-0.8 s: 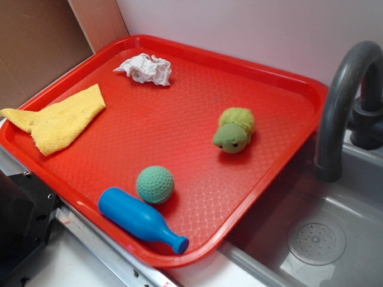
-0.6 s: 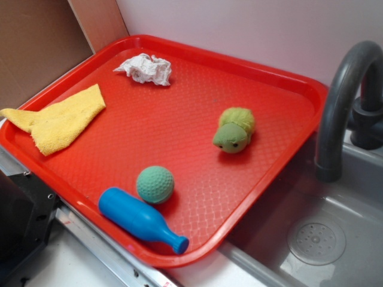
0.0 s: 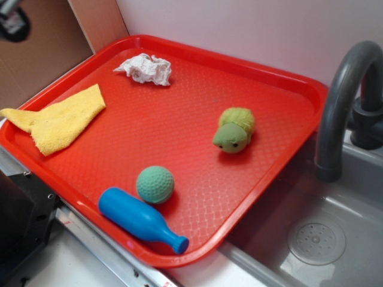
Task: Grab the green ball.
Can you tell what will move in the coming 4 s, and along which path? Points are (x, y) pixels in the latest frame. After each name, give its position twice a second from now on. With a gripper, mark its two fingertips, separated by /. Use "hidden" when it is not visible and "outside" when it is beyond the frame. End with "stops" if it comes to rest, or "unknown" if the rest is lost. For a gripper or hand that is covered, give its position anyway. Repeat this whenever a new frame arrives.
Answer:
green dimpled ball: (155, 185) (155, 185) (155, 185) (155, 185) (153, 185) (149, 184) (147, 184) (114, 135) (32, 69)
robot's right gripper: outside/(20, 44) (58, 68)/(92, 74) (99, 112)/(131, 125) (125, 150)/(154, 166) (138, 180)/(168, 202) (138, 197)/(170, 220) (142, 202)/(166, 219) (119, 164)/(140, 173) (42, 93)/(63, 94)

